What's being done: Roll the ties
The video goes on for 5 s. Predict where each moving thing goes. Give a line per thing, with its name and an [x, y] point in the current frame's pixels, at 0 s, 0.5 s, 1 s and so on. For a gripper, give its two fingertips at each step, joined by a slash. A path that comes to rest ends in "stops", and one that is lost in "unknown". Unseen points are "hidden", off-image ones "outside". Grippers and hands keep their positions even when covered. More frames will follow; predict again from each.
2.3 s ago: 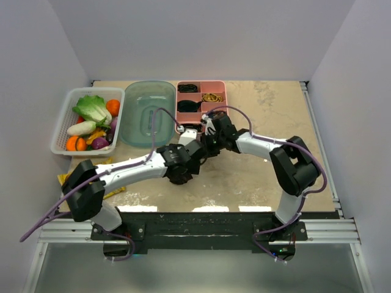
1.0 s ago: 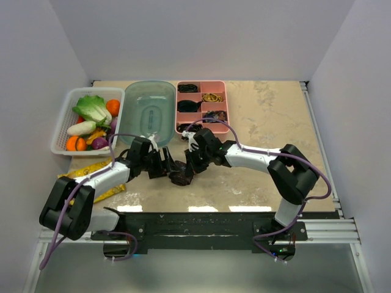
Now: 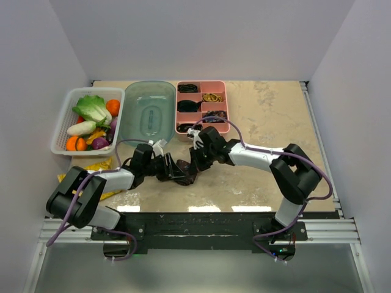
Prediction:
dark patterned rolled tie: [185, 173] [186, 161] [190, 145] [190, 143] [191, 142] [190, 143] [190, 143] [188, 131] [185, 109] [187, 105] [187, 104]
robot's left gripper: [180, 176]/[185, 175] [181, 165]/[185, 163] [185, 147]/[188, 147] [186, 145]/[189, 146] [187, 144]/[190, 145] [187, 145]/[190, 145] [184, 145]/[189, 145] [176, 128]/[189, 130] [162, 113]/[180, 116] [161, 116]/[179, 119] [161, 119]/[179, 122]
robot's right gripper: [190, 171]/[190, 171] [195, 147]/[205, 144] [192, 143]/[201, 137] [192, 144]/[200, 137] [192, 148]/[197, 141] [192, 151]/[194, 148] [191, 152]/[192, 150] [190, 145]/[192, 143] [186, 120]/[189, 117] [191, 111]/[193, 106] [193, 113]/[194, 108]

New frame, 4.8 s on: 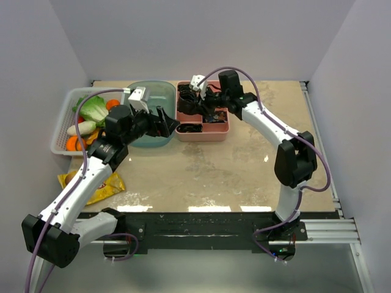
dark patterned rolled tie: [188, 103] [187, 106] [186, 109] [186, 110] [186, 110] [187, 110] [187, 111] [187, 111] [187, 112] [187, 115] [187, 117]
robot's left gripper: [161, 118]/[179, 122] [161, 119]/[178, 122] [161, 120]/[178, 123] [160, 120]/[178, 123] [159, 121]/[177, 123] [159, 124]/[177, 126] stops
robot's right gripper: [192, 111]/[194, 105] [191, 113]/[192, 108] [192, 118]/[192, 113] [190, 116]/[191, 110] [190, 115]/[190, 110] [191, 116]/[192, 111] [192, 117]/[193, 112] [193, 117]/[194, 112] [191, 118]/[192, 114] [190, 120]/[191, 115] [191, 123]/[192, 118]

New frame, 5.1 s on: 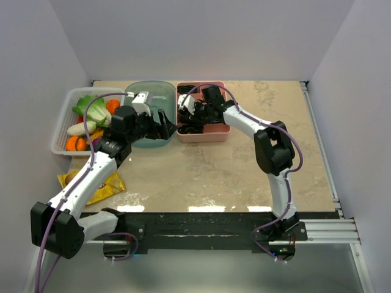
dark patterned rolled tie: [188, 117] [188, 119] [189, 121] [189, 124] [189, 125] stops
robot's left gripper: [160, 125]/[177, 127] [160, 125]/[177, 126] [165, 119]/[180, 118] [180, 115]/[182, 115] [186, 114]/[188, 113] [187, 116]/[189, 116] [189, 120]/[189, 120] [189, 123]/[189, 123] [189, 125]/[189, 125] [185, 123]/[193, 123] [177, 106]/[192, 107]
robot's right gripper: [191, 123]/[192, 118] [190, 123]/[191, 118] [190, 124]/[192, 117] [191, 130]/[195, 117] [191, 130]/[195, 118] [192, 130]/[195, 118] [192, 131]/[197, 115] [192, 124]/[200, 109] [193, 114]/[202, 104] [195, 118]/[205, 109] [207, 105]/[222, 94]

